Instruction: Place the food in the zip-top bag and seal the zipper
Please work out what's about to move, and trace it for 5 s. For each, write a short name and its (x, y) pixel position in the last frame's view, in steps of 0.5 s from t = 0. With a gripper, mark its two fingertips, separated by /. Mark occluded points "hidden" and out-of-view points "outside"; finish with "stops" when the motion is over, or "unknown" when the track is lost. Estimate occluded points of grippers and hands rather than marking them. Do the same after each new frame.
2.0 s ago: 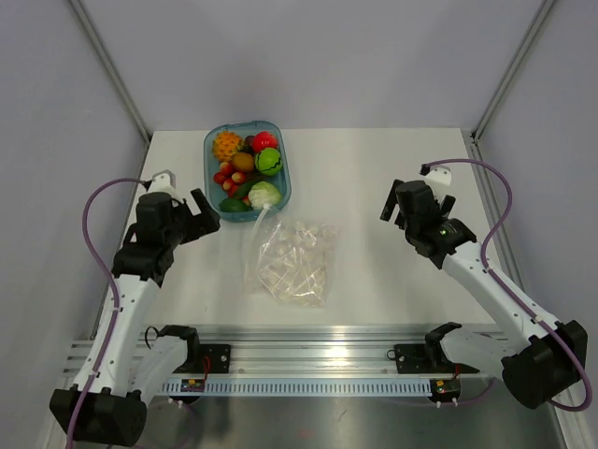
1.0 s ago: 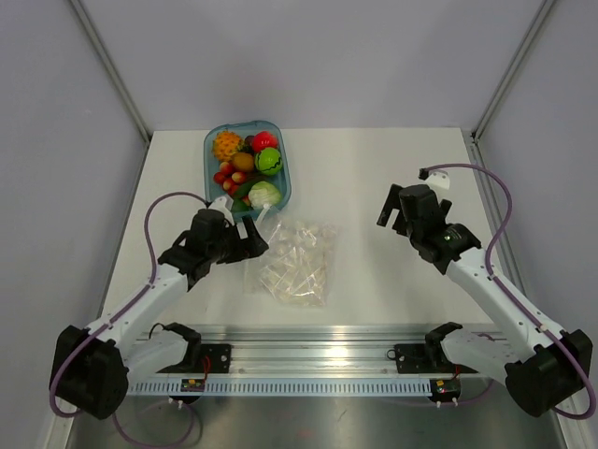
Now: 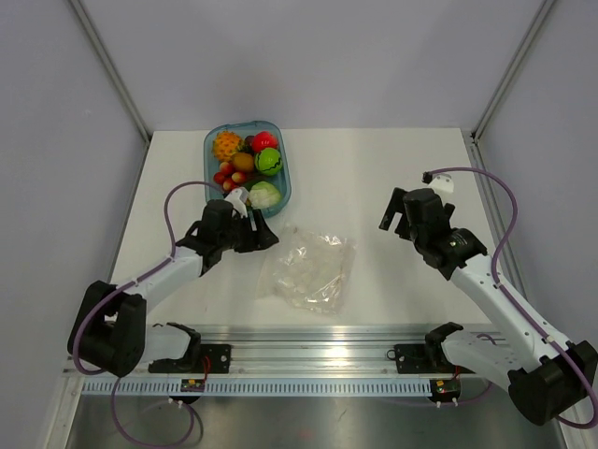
clear zip-top bag: (307, 269) (315, 271) (324, 272) (324, 272) (324, 272) (325, 273) (326, 273) (328, 274) (329, 275) (329, 275) (334, 275)
robot's left gripper: (260, 241)/(277, 239) (263, 255)/(283, 251) (284, 252)/(288, 252) (285, 252)/(286, 251) (238, 232)/(241, 230) (228, 241)/(243, 234) (237, 250)/(257, 240) (245, 256)/(264, 246) (210, 253)/(231, 238) (197, 256)/(218, 239) (197, 257)/(219, 240)
robot's right gripper: (388, 216)/(420, 225) (387, 219)/(419, 228) (385, 219)/(417, 229) (325, 251)/(354, 251) (291, 265)/(306, 262) (294, 264)/(294, 264) (300, 256)/(300, 256) (290, 251)/(319, 246) (282, 270)/(307, 261) (284, 269)/(297, 263) (289, 270)/(301, 264)

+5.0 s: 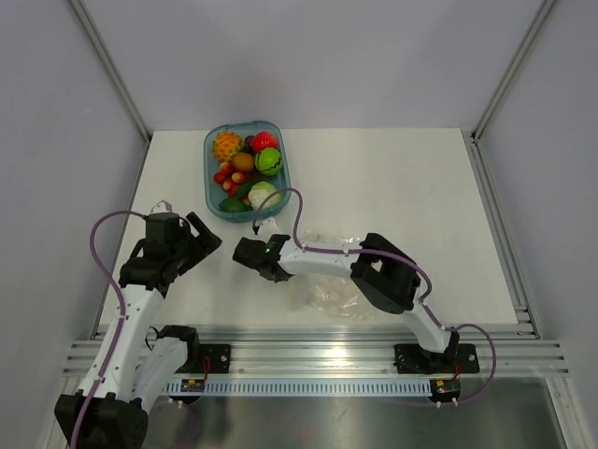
clear zip-top bag: (333, 275) (360, 283) (360, 283) (361, 283) (361, 280) (342, 266) (328, 255) (327, 252) (328, 249) (331, 246) (333, 244)
robot's right gripper: (288, 270)/(300, 264) (319, 277)/(333, 269) (301, 270)/(316, 264) (310, 273)/(329, 266) (337, 279)/(344, 277) (311, 267)/(311, 267) (303, 270)/(318, 256) (286, 287)/(300, 273) (298, 274)/(300, 272) (303, 271)/(303, 270) (294, 277)/(312, 264)

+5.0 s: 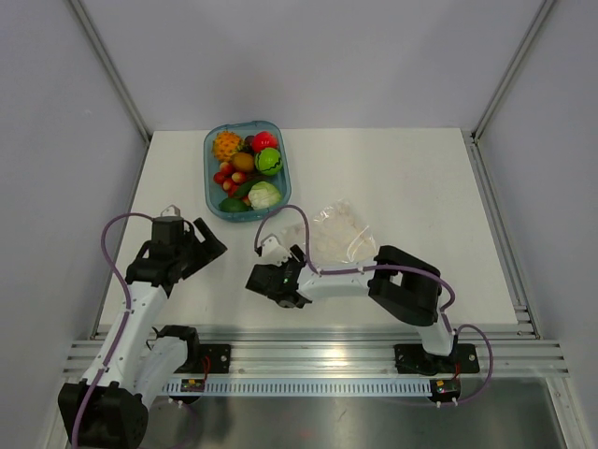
clear zip-top bag: (333, 244) (335, 242) (339, 241) (341, 241) (344, 241) (351, 240) (356, 239) (356, 238) (336, 227) (326, 227) (318, 223)
robot's left gripper: (202, 263)/(224, 247) (204, 262)/(226, 247) (204, 262)/(226, 247) (205, 263)/(226, 248) (205, 263)/(226, 248) (205, 265)/(227, 250) (205, 265)/(227, 250) (208, 264)/(229, 250) (249, 254)/(267, 244) (278, 257)/(294, 248) (291, 247)/(297, 244)
robot's right gripper: (295, 276)/(312, 264) (302, 266)/(302, 266) (298, 264)/(310, 257) (301, 263)/(324, 249) (311, 257)/(327, 244) (318, 255)/(331, 245) (323, 252)/(329, 247) (329, 250)/(329, 250) (313, 234)/(313, 234) (306, 241)/(306, 241) (309, 237)/(309, 237)

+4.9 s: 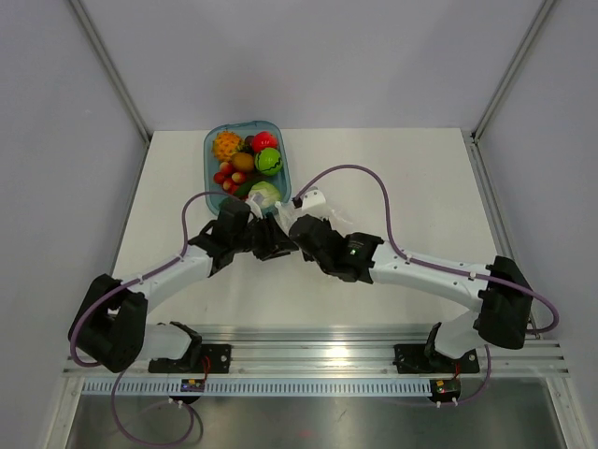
clear zip-top bag: (318, 225) (318, 203) (327, 200) (325, 223) (321, 226) (320, 225) (320, 225) (336, 199) (345, 211) (347, 219) (345, 217)
robot's left gripper: (290, 250)/(297, 246) (296, 217)/(296, 217) (298, 178)/(298, 178) (334, 221)/(334, 221) (331, 217)/(331, 217) (330, 220)/(330, 220) (330, 219)/(330, 219) (318, 210)/(318, 210) (317, 222)/(317, 222) (269, 198)/(290, 199) (248, 174)/(277, 170)
robot's right gripper: (308, 238)/(308, 238) (331, 216)/(331, 216) (354, 200)/(354, 200) (351, 236)/(361, 239) (341, 235)/(359, 240) (331, 232)/(350, 237) (326, 234)/(340, 237) (362, 204)/(362, 204) (359, 219)/(359, 219) (353, 223)/(353, 223) (348, 220)/(348, 220)

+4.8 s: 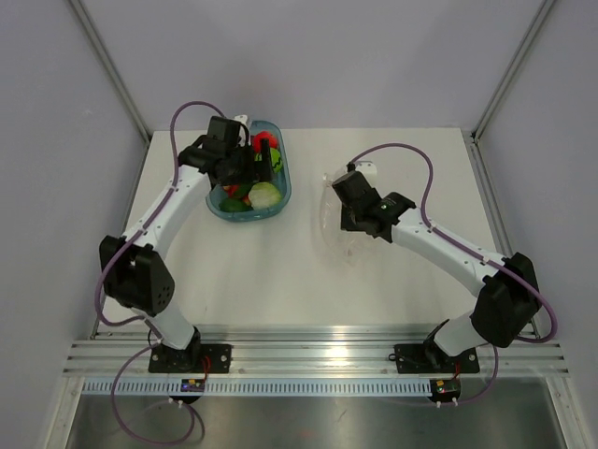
clear zip-top bag: (346, 218) (344, 214) (342, 213) (341, 213) (334, 209) (322, 201) (315, 198) (313, 200) (312, 204) (310, 210) (308, 214)
small green toy watermelon: (268, 162) (268, 162) (268, 162) (268, 164) (264, 160) (273, 184) (283, 200) (282, 210) (283, 201) (287, 193) (291, 191)
robot's left gripper: (244, 181)/(274, 177) (252, 149)/(281, 148) (255, 159)/(282, 164) (258, 164)/(280, 169) (247, 154)/(272, 156) (266, 187)/(286, 188) (279, 202)/(295, 201) (276, 213)/(293, 209) (278, 208)/(296, 202) (284, 191)/(304, 184) (283, 197)/(308, 191)
robot's right gripper: (350, 221)/(350, 221) (345, 217)/(345, 217) (341, 218)/(341, 218) (341, 217)/(341, 217) (337, 216)/(337, 216) (314, 203)/(314, 203) (306, 203)/(306, 203) (306, 202)/(306, 202) (301, 202)/(301, 202) (302, 202)/(302, 202) (303, 208)/(303, 208)

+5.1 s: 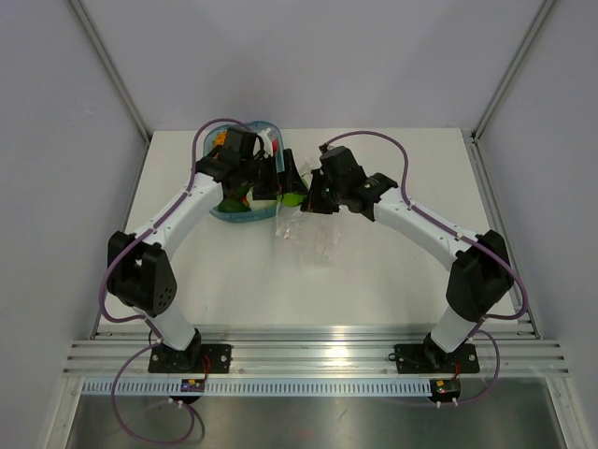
clear zip-top bag: (308, 214) (306, 209) (304, 204) (302, 201) (301, 201) (299, 201) (298, 201) (298, 201) (297, 201) (297, 201) (306, 203)
small green toy watermelon: (291, 192) (286, 195) (281, 197) (278, 200) (276, 203) (274, 206) (274, 208) (274, 211) (274, 212) (275, 212) (276, 208)
robot's left gripper: (283, 197)/(307, 192) (281, 207)/(303, 204) (262, 206)/(287, 207) (256, 207)/(287, 213) (260, 205)/(292, 210) (261, 204)/(293, 206) (258, 200)/(291, 201) (253, 195)/(286, 195) (235, 186)/(263, 185) (272, 222)/(272, 222) (288, 210)/(288, 210)
robot's right gripper: (303, 208)/(303, 208) (301, 205)/(301, 205) (296, 200)/(296, 200) (294, 198)/(294, 198) stops

